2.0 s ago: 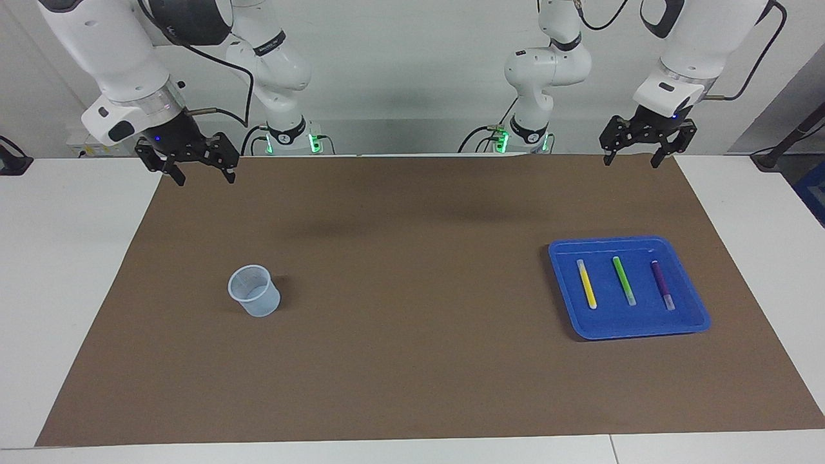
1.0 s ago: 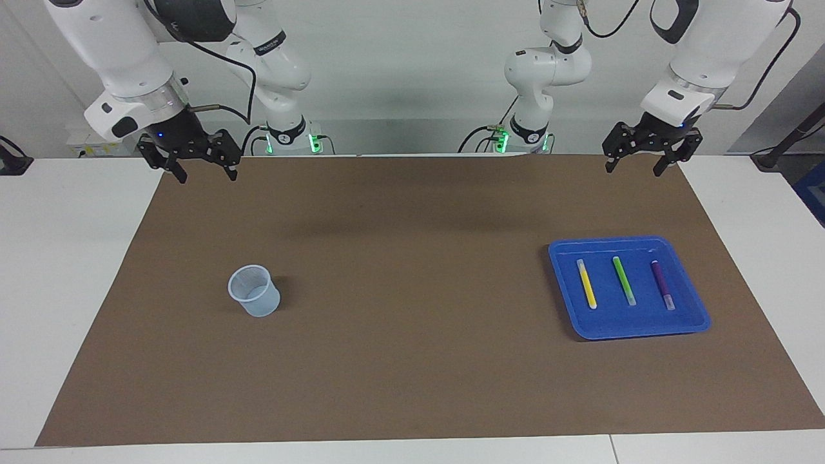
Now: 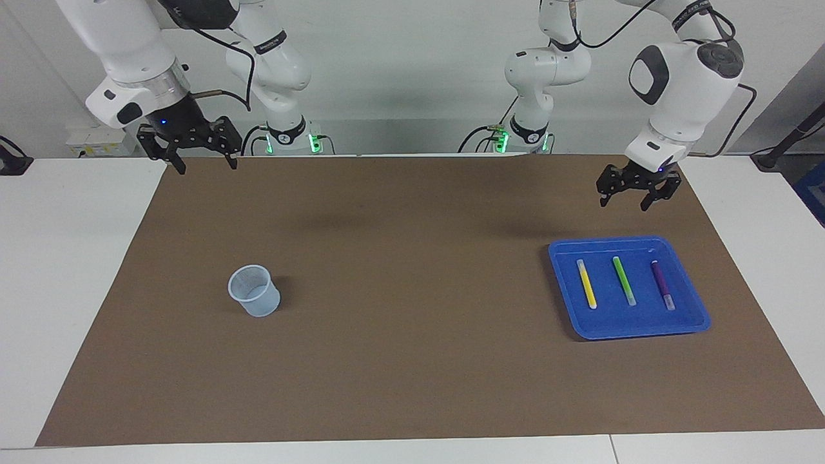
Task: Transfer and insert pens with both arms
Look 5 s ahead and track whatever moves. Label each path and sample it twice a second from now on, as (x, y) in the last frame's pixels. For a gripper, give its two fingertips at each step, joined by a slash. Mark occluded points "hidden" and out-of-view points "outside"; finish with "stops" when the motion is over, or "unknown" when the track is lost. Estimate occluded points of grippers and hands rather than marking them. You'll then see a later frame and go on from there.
yellow pen: (586, 284) (586, 284) (586, 284) (586, 284) (586, 284) (586, 284) (586, 285) (593, 286) (592, 286) (568, 284) (533, 279)
robot's left gripper: (605, 204)/(643, 208) (602, 237)/(637, 241) (593, 261)/(623, 264) (577, 268)/(603, 272) (579, 278)/(597, 280) (579, 280)/(595, 282) (582, 281)/(589, 282) (589, 280)/(595, 281) (591, 280)/(597, 282) (564, 281)/(570, 284) (528, 276)/(534, 281)
robot's right gripper: (185, 171)/(233, 166) (197, 173)/(244, 169) (200, 177)/(246, 171) (214, 176)/(260, 167) (214, 175)/(259, 167) (217, 176)/(262, 166) (223, 177)/(267, 167) (238, 180)/(281, 168) (282, 189)/(320, 178) (322, 212)/(358, 201) (359, 232)/(394, 224)

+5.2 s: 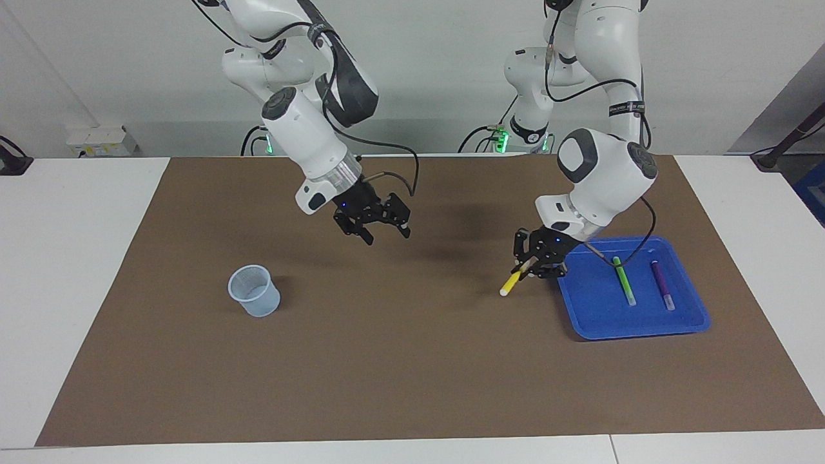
yellow pen: (518, 276) (486, 269) (451, 259) (431, 247) (420, 240) stops
robot's left gripper: (514, 274)/(519, 279) (475, 268)/(480, 273) (441, 254)/(445, 259) (425, 244)/(429, 250) (417, 237)/(421, 242) stops
robot's right gripper: (372, 242)/(406, 235) (395, 251)/(428, 243) (403, 255)/(433, 247) (411, 262)/(436, 256) (409, 266)/(429, 261) (404, 261)/(423, 257) (397, 252)/(416, 248) (399, 251)/(414, 248) stops

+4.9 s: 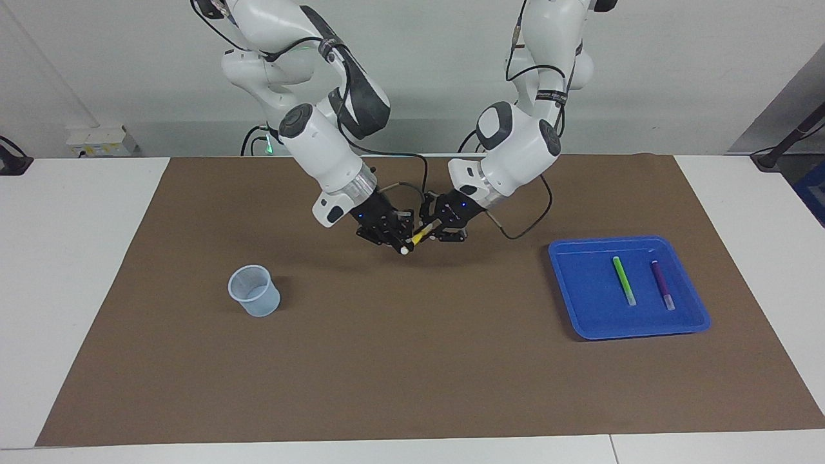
yellow pen: (419, 237) (419, 237) (415, 238) (411, 241) (346, 232) (264, 237) (237, 269) (237, 285) (242, 290) (248, 292) (250, 293)
robot's left gripper: (416, 235)/(420, 241) (414, 235)/(419, 240) (412, 231)/(422, 242) (409, 217)/(436, 245) (446, 223)/(474, 250) (474, 221)/(507, 240) (509, 218)/(547, 232) (508, 217)/(546, 231) (505, 216)/(543, 230) (520, 218)/(559, 231) (558, 228)/(596, 237)
robot's right gripper: (402, 251)/(412, 249) (404, 251)/(411, 249) (404, 251)/(411, 250) (399, 254)/(405, 252) (338, 246)/(346, 245) (250, 241)/(259, 239) (223, 279)/(232, 278) (225, 297)/(235, 295) (230, 301)/(240, 299) (238, 304)/(247, 302) (242, 305)/(251, 303)

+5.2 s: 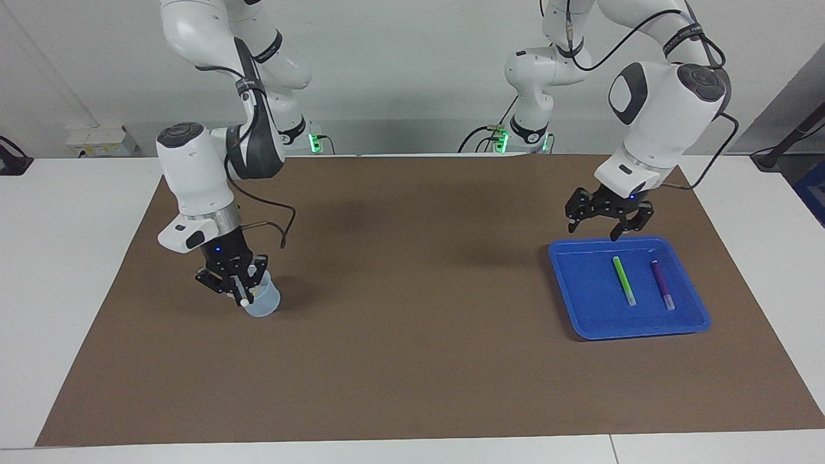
green pen: (624, 281) (624, 281) (624, 281) (624, 281) (624, 281) (624, 281) (624, 281) (625, 281) (627, 281) (627, 279) (604, 268)
robot's left gripper: (574, 231)/(613, 238) (599, 242)/(636, 246) (602, 250)/(639, 253) (627, 280)/(661, 281) (634, 292)/(667, 292) (622, 290)/(650, 290) (622, 288)/(644, 288) (621, 288)/(638, 288) (627, 288)/(633, 288) (629, 285)/(635, 285) (597, 275)/(602, 273)
robot's right gripper: (242, 304)/(251, 302) (243, 302)/(252, 300) (225, 298)/(262, 291) (213, 257)/(258, 251) (224, 203)/(268, 196) (226, 190)/(270, 184) stops

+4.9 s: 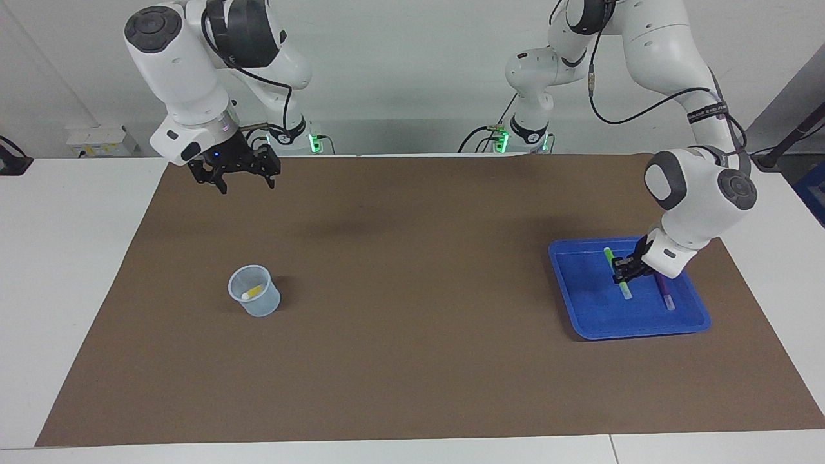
green pen: (617, 273) (546, 252) (482, 240) (417, 235) (385, 234) (378, 232) stops
robot's left gripper: (605, 278)/(611, 277) (548, 261)/(552, 259) (484, 250)/(487, 245) (424, 245)/(425, 239) (388, 243)/(387, 237) (384, 241)/(383, 235) stops
robot's right gripper: (227, 190)/(271, 186) (227, 191)/(271, 186) (250, 197)/(291, 189) (322, 211)/(360, 207) (335, 222)/(372, 216) (331, 223)/(368, 211) (322, 228)/(357, 213) (338, 237)/(366, 224) (352, 233)/(372, 224) stops

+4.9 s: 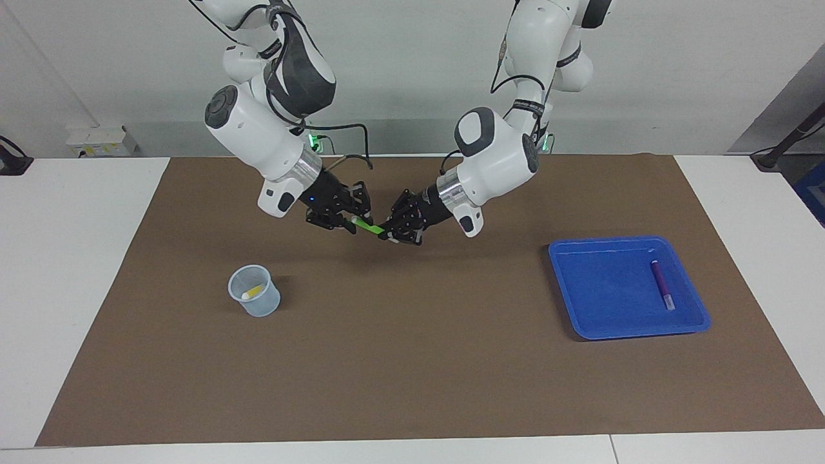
green pen: (375, 231) (375, 229) (375, 229) (375, 230) (368, 232) (335, 232) (279, 236) (233, 251) (227, 262) (228, 269) (235, 279)
robot's left gripper: (380, 238)/(380, 232) (380, 238)/(380, 232) (380, 238)/(380, 232) (380, 240)/(380, 230) (384, 247)/(382, 214) (381, 238)/(384, 209) (401, 230)/(422, 215) (452, 244)/(482, 236) (511, 258)/(545, 256) (574, 273)/(610, 273) (621, 294)/(656, 293)
robot's right gripper: (356, 231)/(371, 223) (358, 229)/(370, 224) (362, 227)/(370, 223) (362, 227)/(369, 223) (359, 228)/(366, 225) (326, 227)/(333, 224) (250, 222)/(259, 220) (216, 243)/(225, 241) (216, 255)/(225, 253) (216, 260)/(225, 258) (225, 273)/(233, 271)

